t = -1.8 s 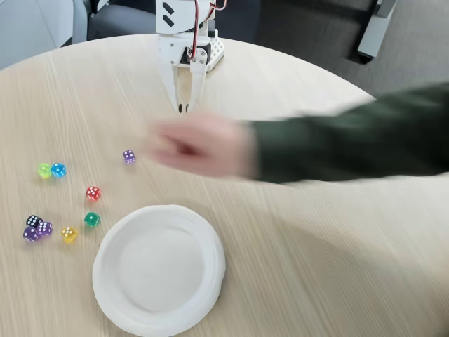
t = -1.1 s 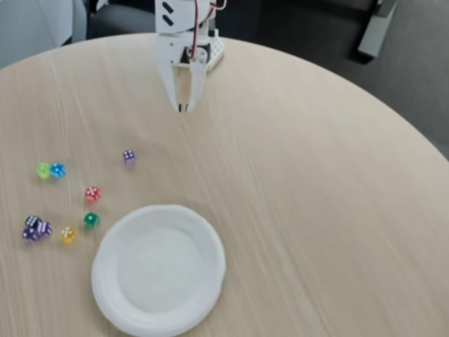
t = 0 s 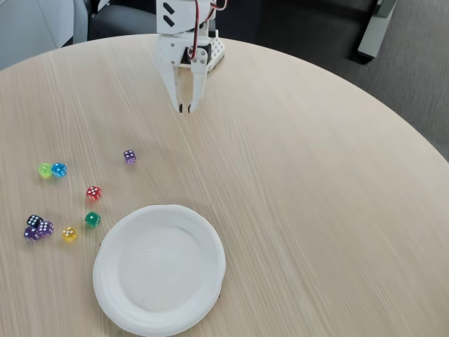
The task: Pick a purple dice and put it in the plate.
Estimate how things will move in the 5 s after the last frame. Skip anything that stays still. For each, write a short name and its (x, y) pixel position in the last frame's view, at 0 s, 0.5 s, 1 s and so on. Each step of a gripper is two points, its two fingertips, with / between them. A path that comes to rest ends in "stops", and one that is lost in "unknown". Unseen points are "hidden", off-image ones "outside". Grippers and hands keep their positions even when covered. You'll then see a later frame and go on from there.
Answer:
gripper: (189, 111)/(184, 109) (189, 110)/(189, 110) (188, 108)/(187, 108) (184, 136)/(183, 135) (149, 165)/(148, 163) (120, 157)/(117, 153) (137, 164)/(133, 157) (141, 165)/(136, 157) (145, 165)/(142, 157) (142, 165)/(140, 156) (141, 165)/(139, 150)

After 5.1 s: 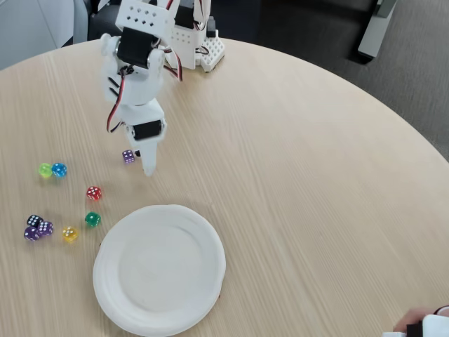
small purple die: (128, 157) (123, 156) (122, 155) (121, 152) (121, 152) (113, 148) (147, 144) (215, 144) (226, 163) (225, 190) (205, 201)
gripper: (141, 165)/(139, 149) (129, 161)/(131, 145) (124, 159)/(128, 144) (124, 158)/(126, 152) (124, 158)/(125, 154) (119, 157)/(121, 154) (132, 155)/(133, 152) (222, 143)/(220, 141) (233, 163)/(229, 162) (230, 195)/(226, 193) (221, 206)/(217, 204)

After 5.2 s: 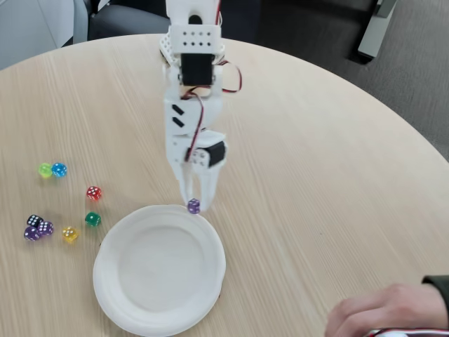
small purple die: (194, 206) (184, 204) (184, 207) (183, 203) (184, 202) (184, 209) (185, 218) (186, 231) (187, 237) stops
gripper: (204, 211)/(201, 209) (190, 211)/(187, 209) (189, 200)/(187, 197) (188, 217)/(186, 214) (189, 205)/(188, 201) (189, 214)/(188, 210) (188, 223)/(188, 219) (188, 236)/(187, 230) (188, 235)/(188, 234) (189, 166)/(189, 166) (193, 4)/(193, 4)

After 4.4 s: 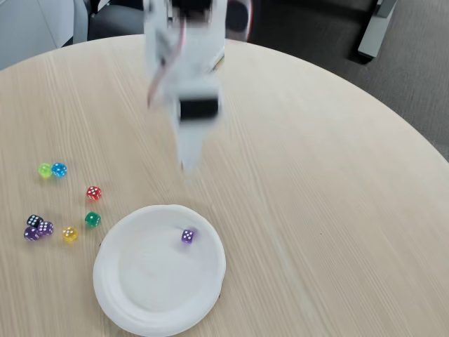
gripper: (188, 192)/(188, 192) (192, 22)/(192, 22) (193, 57)/(193, 57) (195, 101)/(195, 101) (195, 111)/(195, 111) stops

